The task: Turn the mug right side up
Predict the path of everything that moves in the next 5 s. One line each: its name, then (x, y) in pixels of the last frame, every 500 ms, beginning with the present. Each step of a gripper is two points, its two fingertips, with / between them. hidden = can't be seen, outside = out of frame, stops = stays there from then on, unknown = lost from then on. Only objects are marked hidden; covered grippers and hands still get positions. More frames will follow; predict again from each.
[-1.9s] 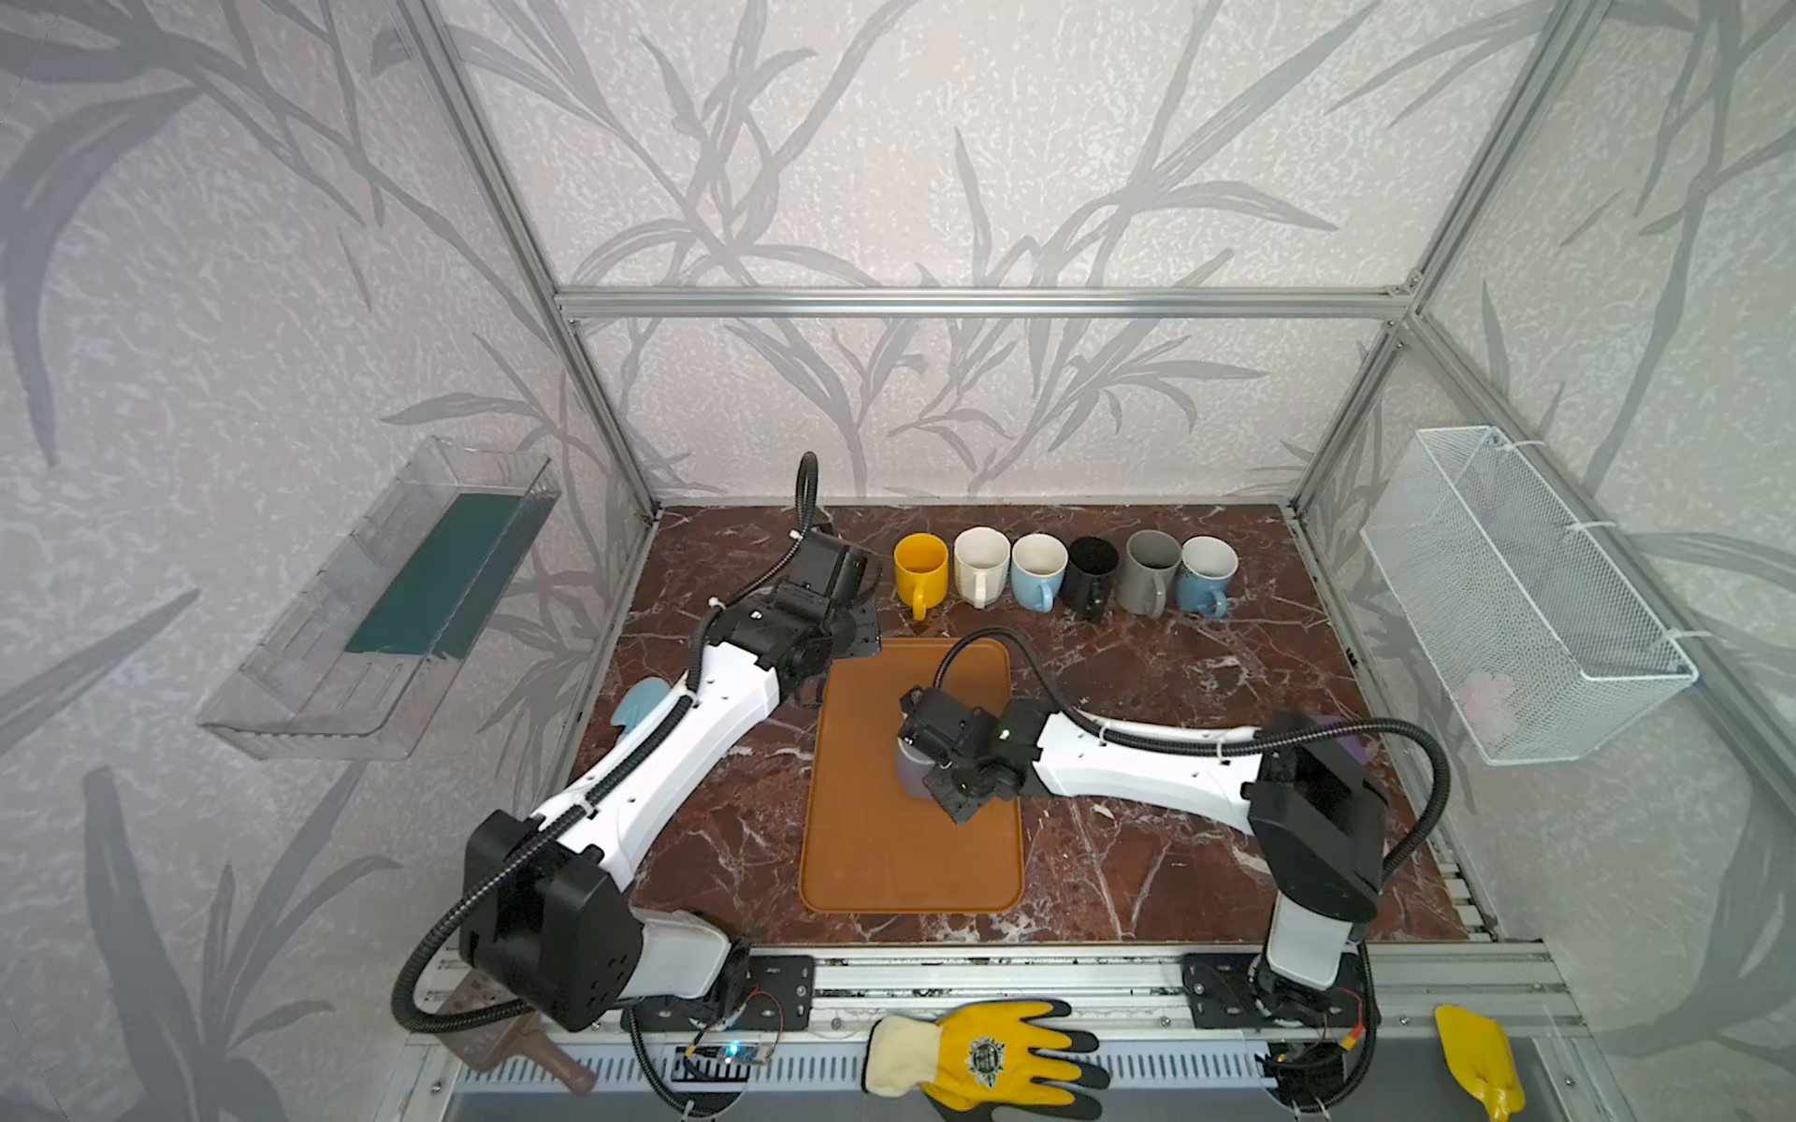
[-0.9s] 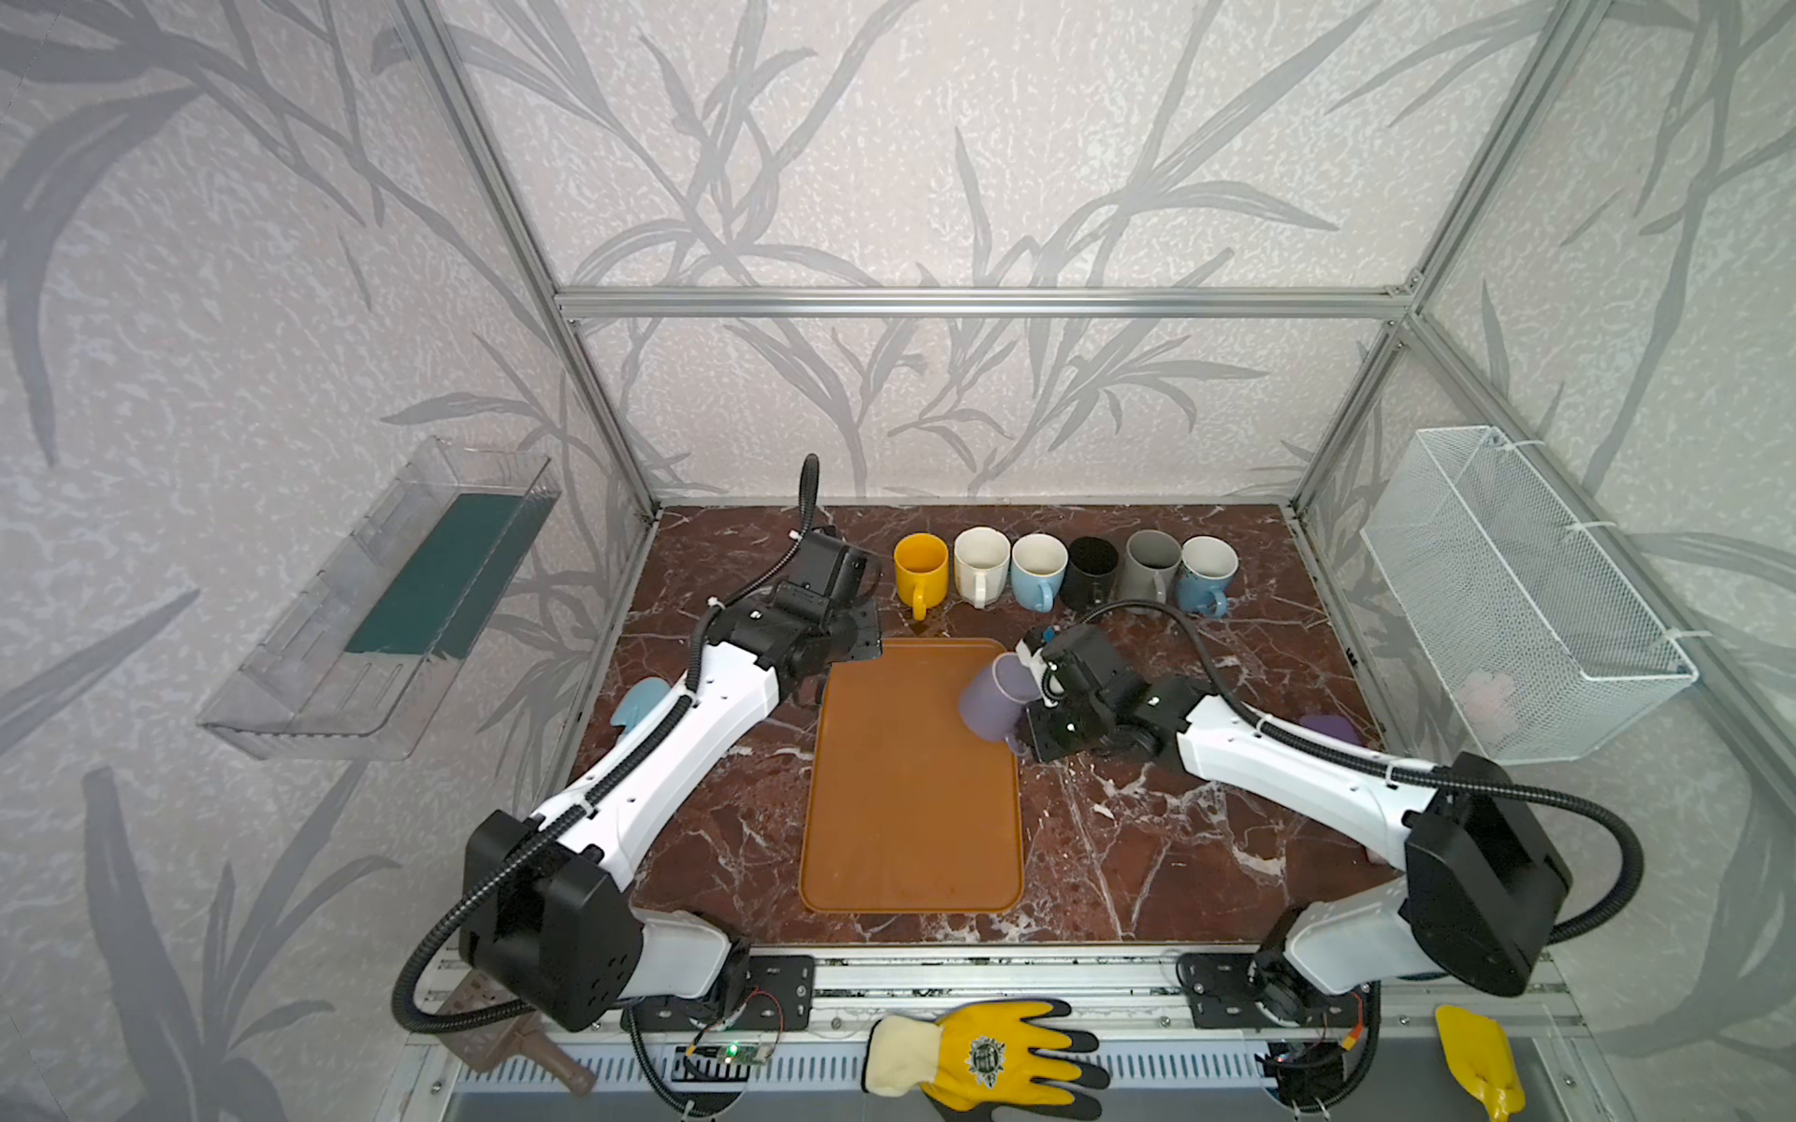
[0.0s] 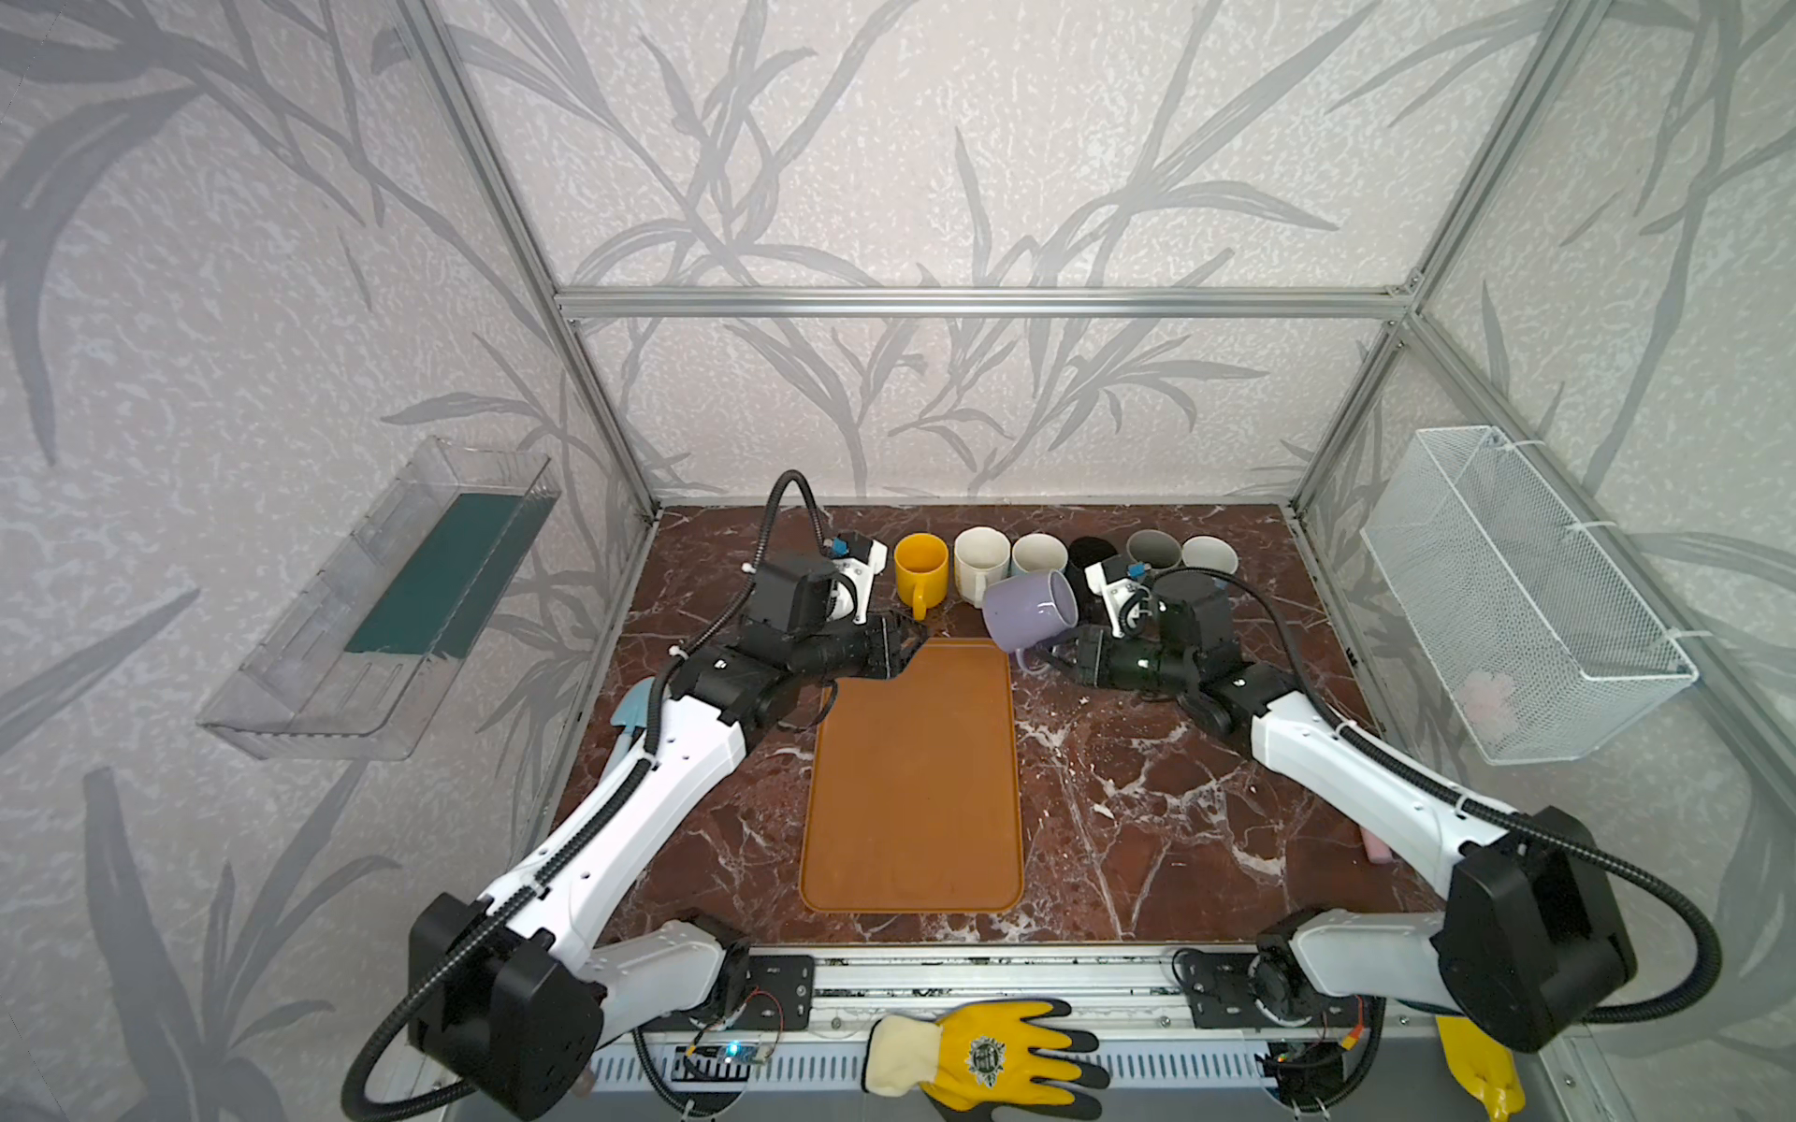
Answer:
purple mug: (1030, 611) (1013, 582) (1004, 561) (998, 555) (982, 555) (983, 550) (984, 544) (979, 544) (979, 548) (978, 557) (952, 583)
robot's left gripper: (909, 631)/(926, 632) (924, 617)/(937, 617) (953, 613)/(961, 614) (974, 618)/(980, 619) (982, 613)/(986, 615) (983, 604)/(986, 605) (981, 596)/(983, 596) (979, 596)/(981, 596) (976, 599)/(978, 599) (971, 611)/(974, 611) (945, 633)/(950, 632)
robot's right gripper: (1036, 648)/(1043, 649) (1023, 617)/(1027, 618) (1018, 601)/(1020, 601) (1007, 600)/(1008, 599) (993, 603)/(994, 602) (991, 596)/(992, 595) (989, 592)/(990, 590) (986, 592)/(987, 590) (984, 599)/(987, 594) (990, 612)/(996, 603) (1008, 620)/(1016, 611)

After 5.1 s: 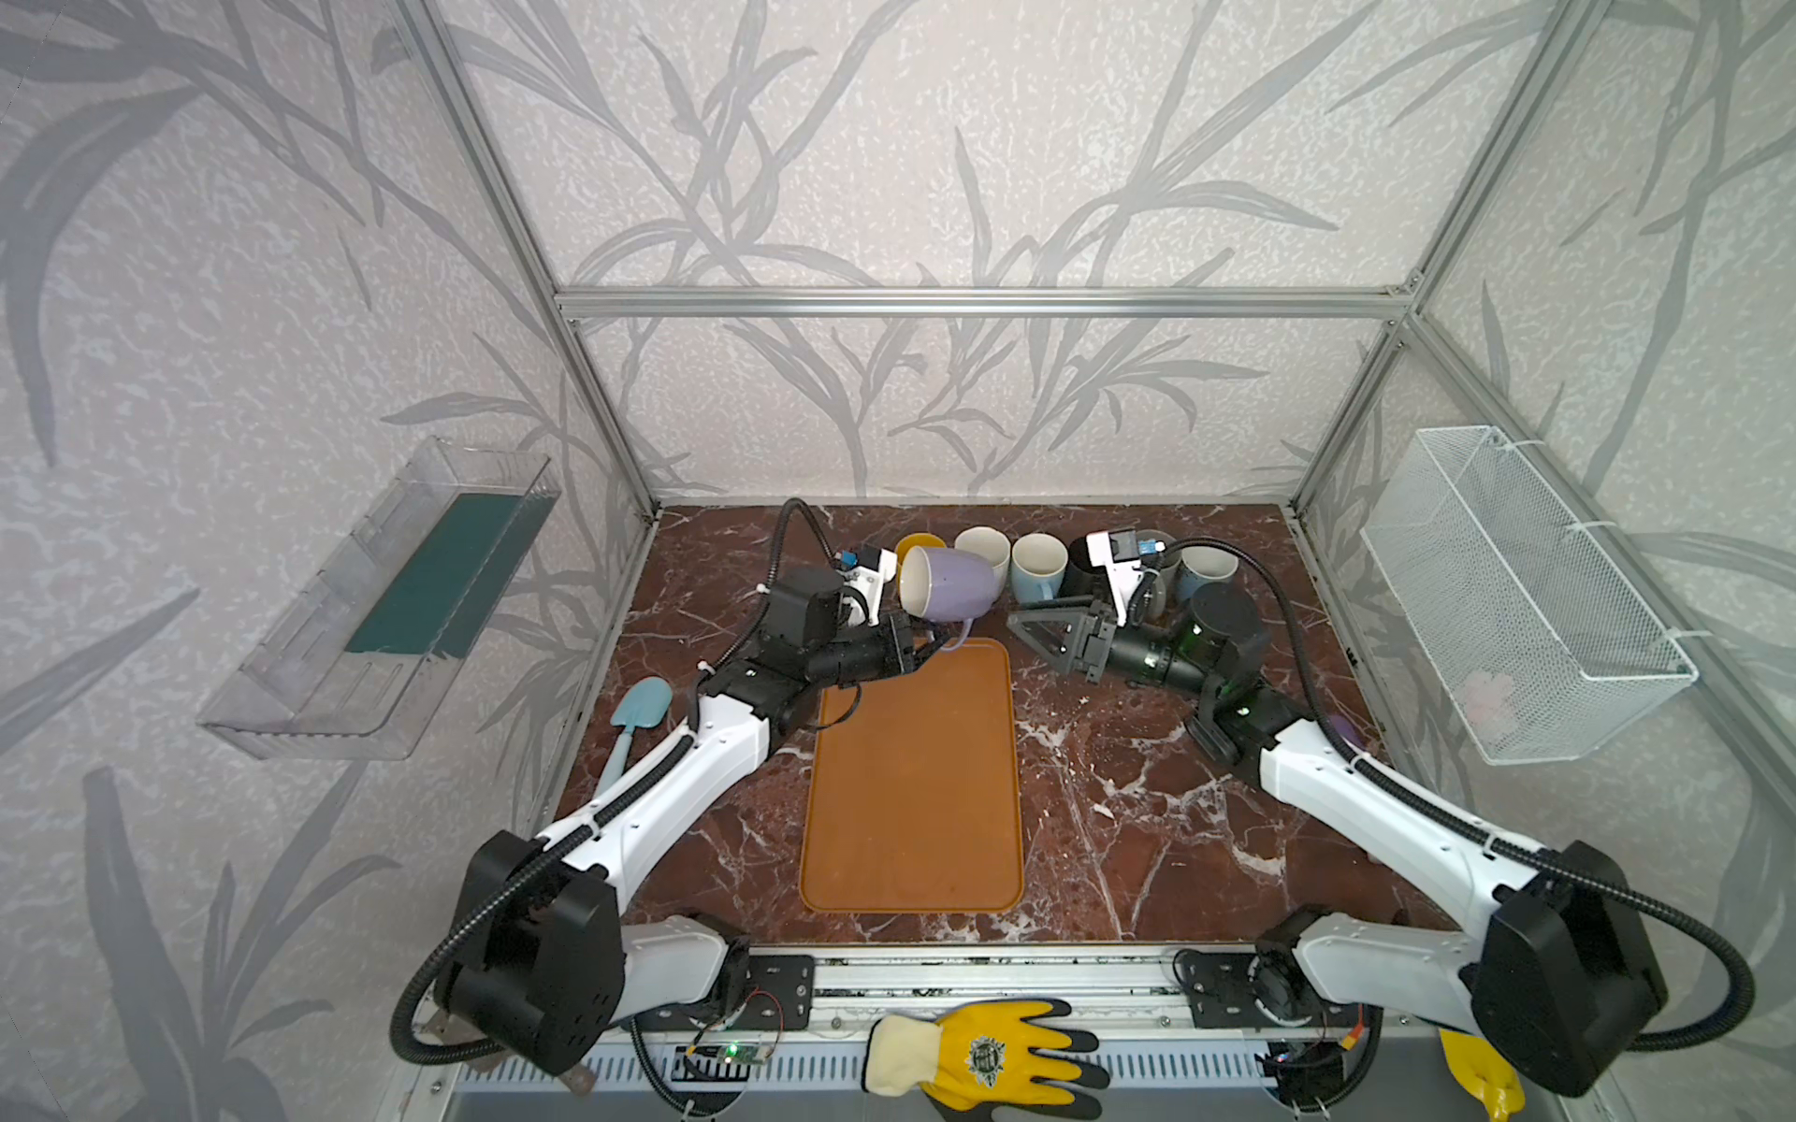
purple mug: (948, 586) (920, 609) (876, 611) (860, 601) (856, 591) stops
robot's left gripper: (942, 634)/(947, 633) (914, 651)/(921, 649) (864, 652)/(872, 650) (846, 642)/(854, 642) (842, 624)/(850, 624) (844, 614)/(851, 615) stops

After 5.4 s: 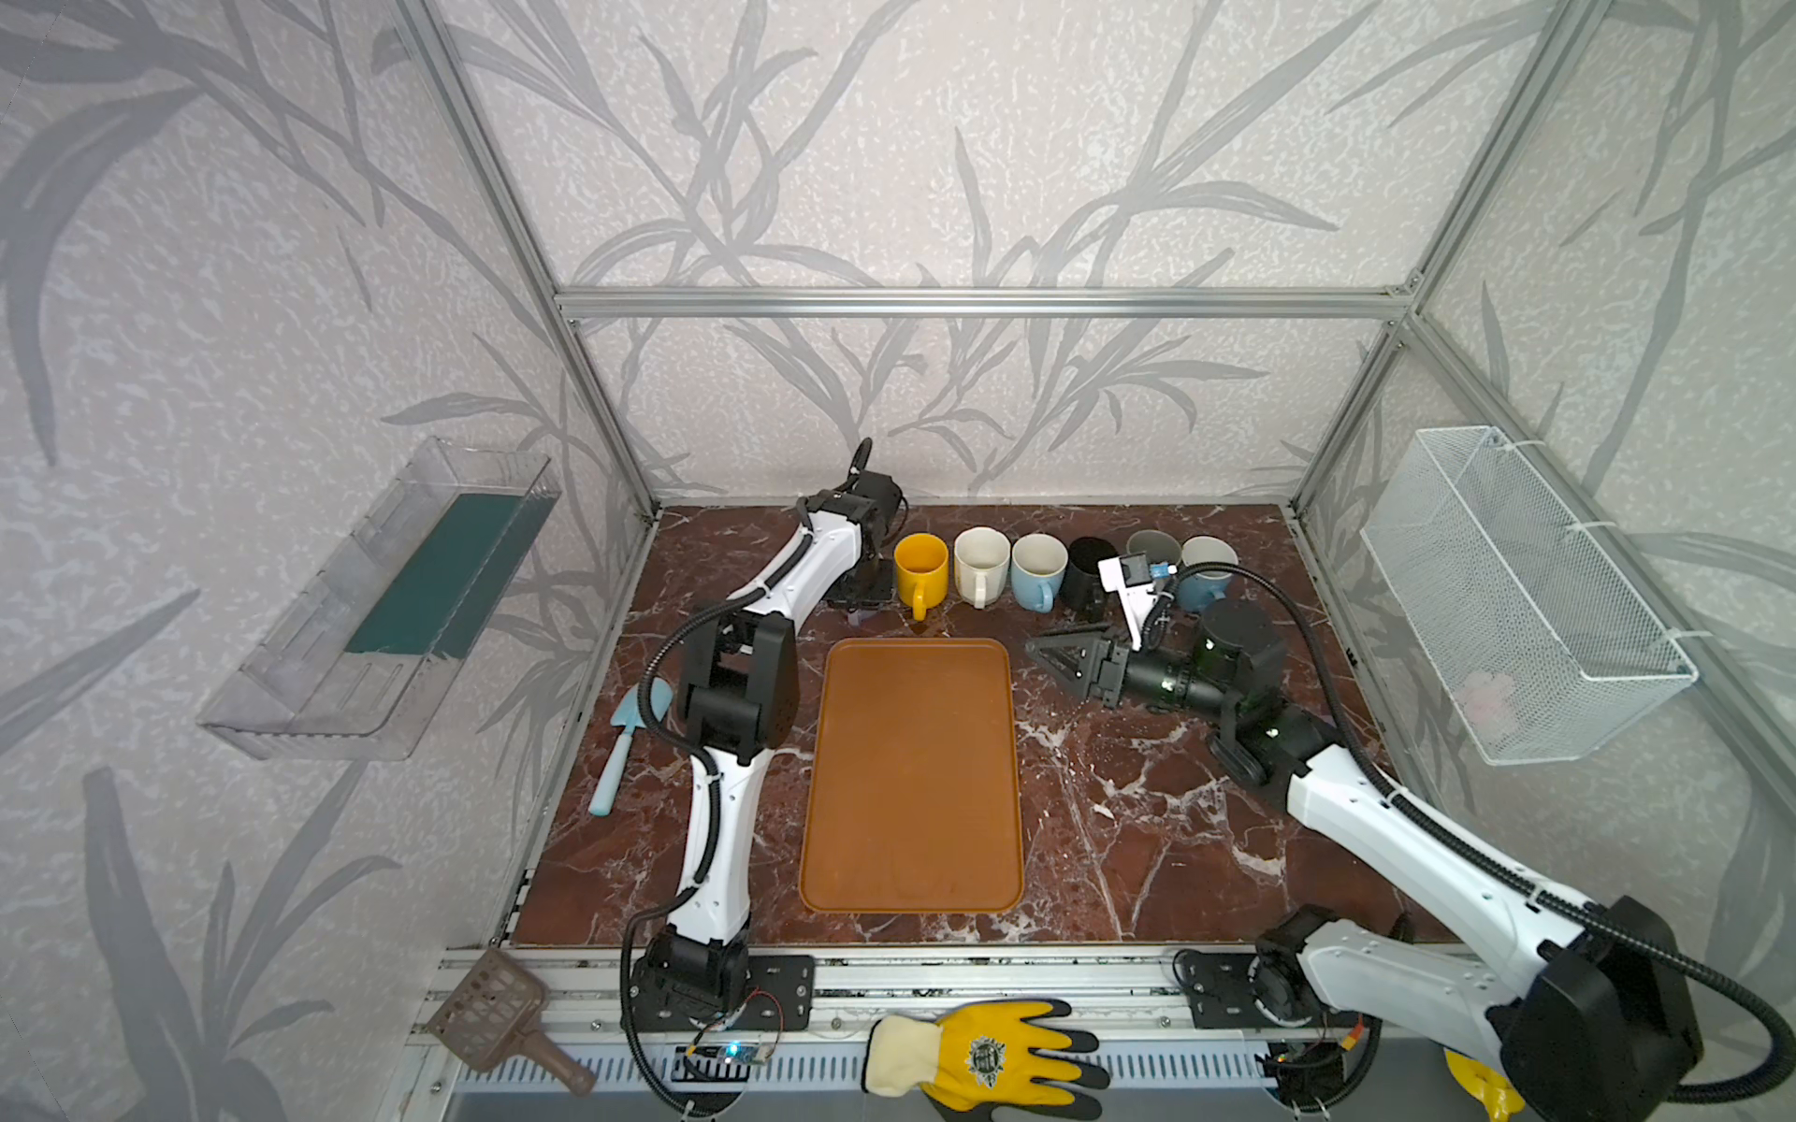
robot's left gripper: (848, 605)/(862, 606) (843, 602)/(867, 603) (837, 588)/(870, 589) (812, 568)/(869, 569) (785, 565)/(857, 564) (731, 590)/(808, 582) (680, 647)/(753, 629) (663, 663)/(731, 638) (663, 675)/(730, 649) (676, 668)/(743, 647) (685, 655)/(751, 637)
robot's right gripper: (1026, 646)/(1038, 639) (1027, 648)/(1039, 639) (1029, 651)/(1042, 642) (1038, 653)/(1066, 637) (1080, 649)/(1127, 638) (1138, 631)/(1204, 629) (1174, 640)/(1244, 647) (1190, 643)/(1258, 655) (1189, 663)/(1259, 672) (1170, 661)/(1238, 662) (1146, 653)/(1211, 644)

